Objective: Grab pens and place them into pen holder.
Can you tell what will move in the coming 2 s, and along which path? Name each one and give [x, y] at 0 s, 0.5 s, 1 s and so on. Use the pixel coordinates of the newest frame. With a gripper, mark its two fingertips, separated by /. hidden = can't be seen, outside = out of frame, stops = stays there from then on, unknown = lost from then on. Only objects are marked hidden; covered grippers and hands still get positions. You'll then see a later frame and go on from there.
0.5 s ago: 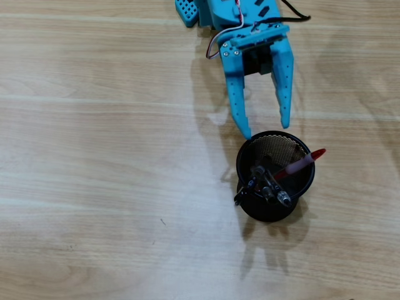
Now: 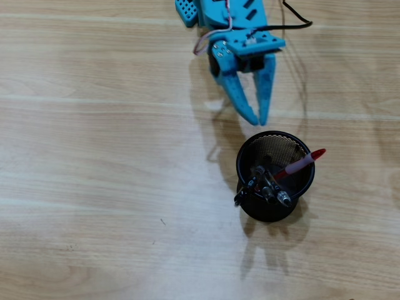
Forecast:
blue robot gripper: [256, 124]/[263, 125] [224, 104]/[227, 104] [207, 86]/[208, 85] [211, 77]/[211, 76] [211, 77]/[211, 76]

